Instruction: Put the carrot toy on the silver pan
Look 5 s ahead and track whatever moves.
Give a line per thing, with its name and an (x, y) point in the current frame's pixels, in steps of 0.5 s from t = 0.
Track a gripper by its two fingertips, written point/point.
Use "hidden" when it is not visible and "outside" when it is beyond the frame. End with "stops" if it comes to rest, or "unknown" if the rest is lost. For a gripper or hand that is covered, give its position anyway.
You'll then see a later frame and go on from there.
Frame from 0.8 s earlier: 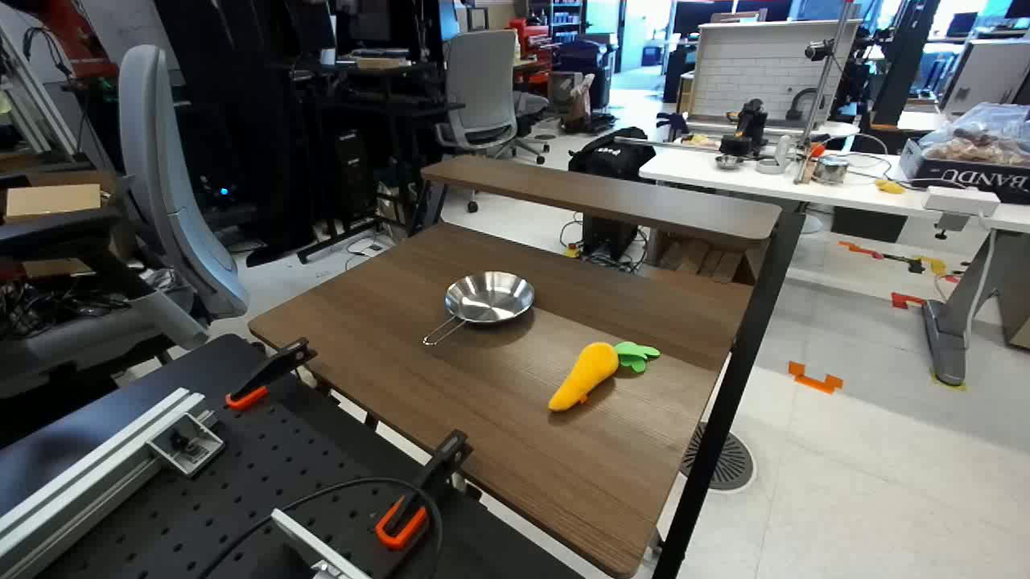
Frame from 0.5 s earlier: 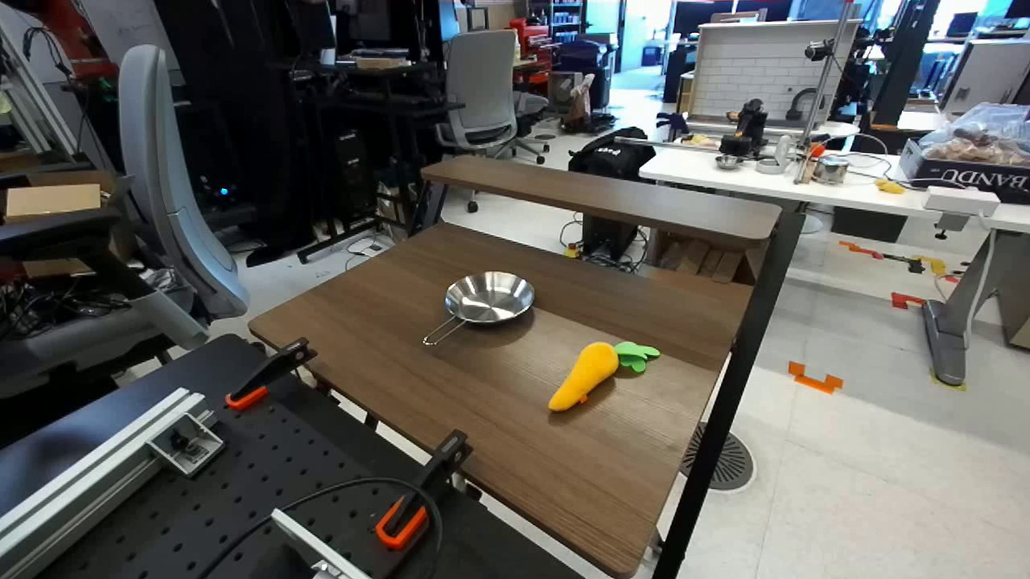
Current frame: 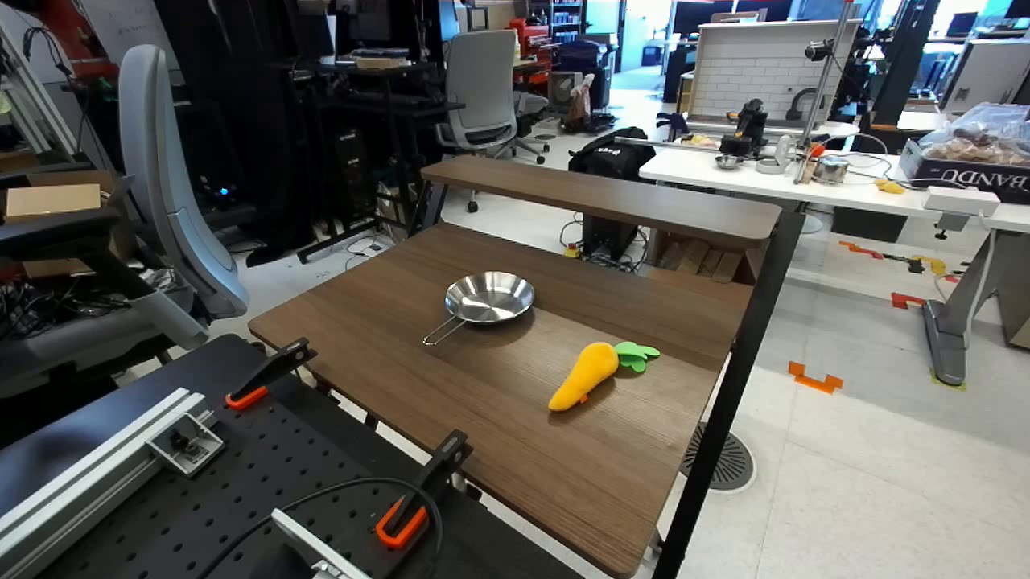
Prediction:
orange carrot toy with green leaves: (599, 370) (599, 370) (599, 370) (599, 370) (599, 370) (599, 370) (599, 370) (598, 368) (597, 366) (593, 347) (565, 298)
gripper: (319, 51)/(254, 52) (344, 116)/(280, 110) (418, 220)/(353, 204) (510, 304)/(441, 273) (575, 363)/(504, 325) (616, 371)/(548, 338) (631, 376)/(565, 348) (619, 381)/(558, 355) (601, 377)/(573, 365) (594, 358)/(585, 354) (568, 302)/(560, 299)

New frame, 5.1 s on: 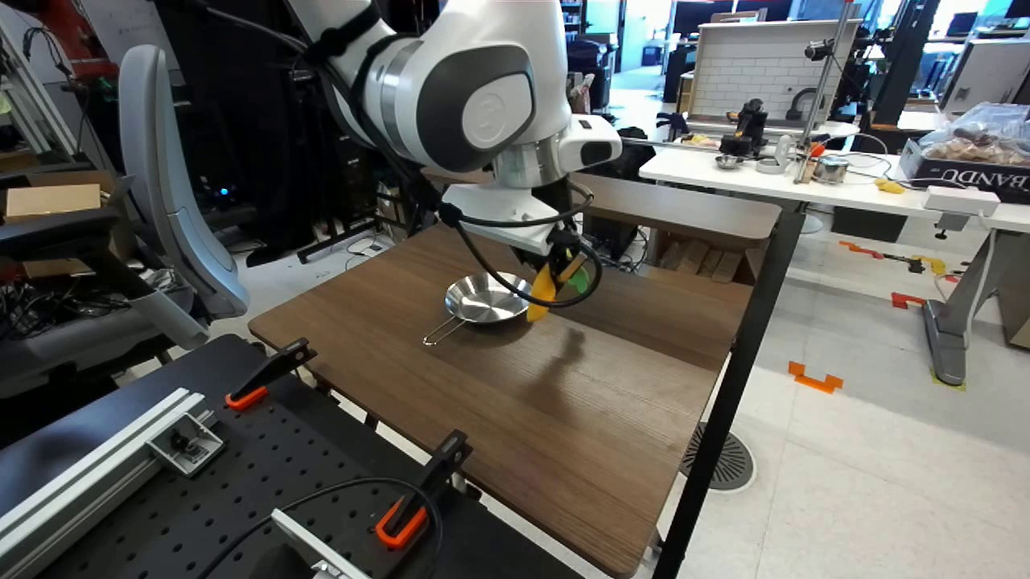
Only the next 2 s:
orange carrot toy with green leaves: (555, 283) (521, 276) (487, 270) (480, 287) (480, 291)
gripper: (557, 291)/(548, 288) (518, 273)/(510, 270) (492, 274)/(477, 269) (497, 275)/(456, 261) (499, 267)/(451, 251)

